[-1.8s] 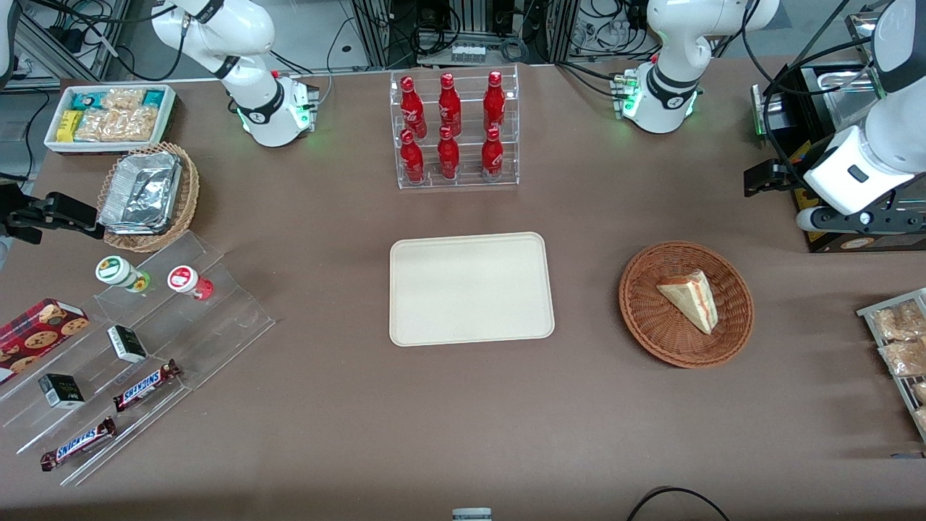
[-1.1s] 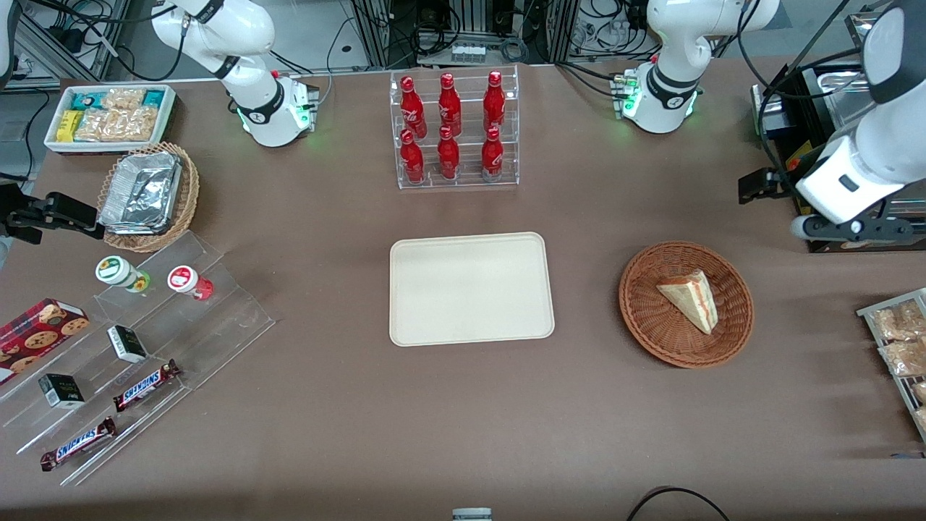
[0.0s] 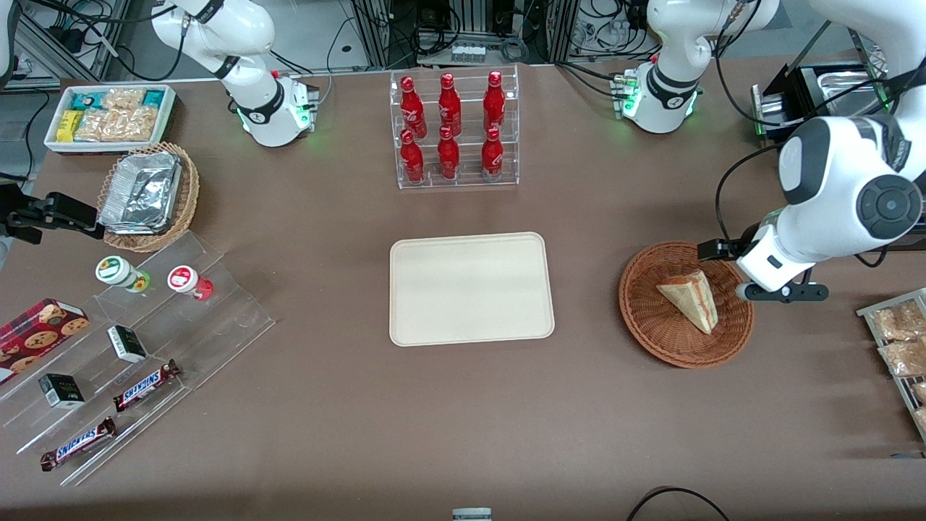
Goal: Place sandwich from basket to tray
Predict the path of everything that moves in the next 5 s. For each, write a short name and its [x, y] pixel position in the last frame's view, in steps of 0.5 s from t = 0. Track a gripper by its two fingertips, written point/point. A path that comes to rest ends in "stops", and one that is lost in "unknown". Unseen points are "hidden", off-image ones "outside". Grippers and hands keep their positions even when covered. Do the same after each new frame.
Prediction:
triangular sandwich: [692, 300] [692, 300] [692, 300] [692, 300] [692, 300] [692, 300] [692, 300] [692, 300] [693, 301] [689, 304] [642, 296]
gripper: [703, 258]/[749, 258] [694, 275]/[736, 267] [689, 292]/[722, 272] [685, 296]/[716, 273] [682, 297]/[712, 275] [678, 297]/[708, 275] [678, 297]/[702, 279] [684, 292]/[693, 286] [689, 291]/[694, 288] [687, 292]/[693, 289] [637, 280]/[644, 277]

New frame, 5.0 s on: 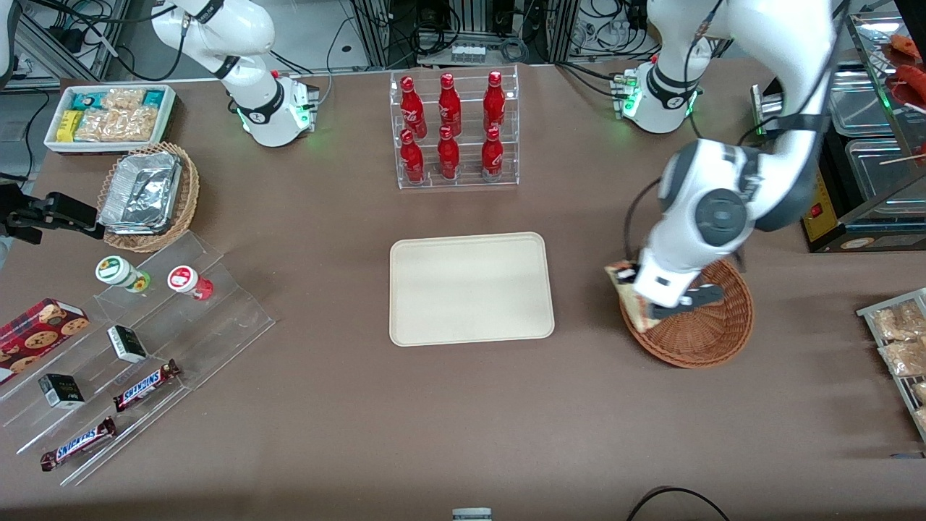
triangular sandwich: [638, 295] [556, 299] [500, 298] [479, 294] [470, 292] stops
gripper: [631, 279]/[637, 276] [545, 279]/[552, 279] [495, 273]/[502, 273] [474, 270]/[481, 270] [462, 268]/[468, 268] [460, 271]/[466, 271] [462, 272]/[468, 272] [458, 275]/[473, 274] [444, 275]/[482, 274] [446, 256]/[489, 253] [491, 258]/[538, 262]

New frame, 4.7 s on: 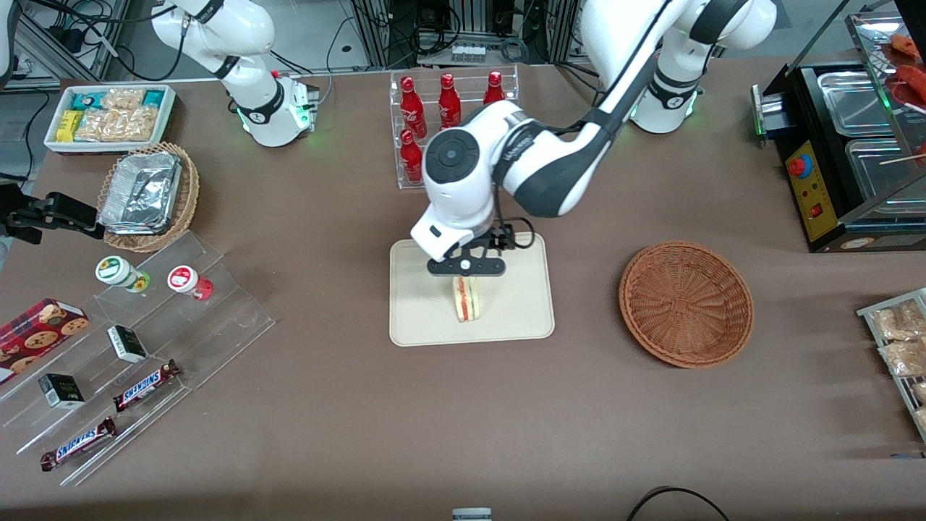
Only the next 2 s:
gripper: [452, 253]/[497, 252] [519, 257]/[566, 263] [597, 259]/[647, 268] [660, 253]/[713, 259] [697, 220]/[753, 226]

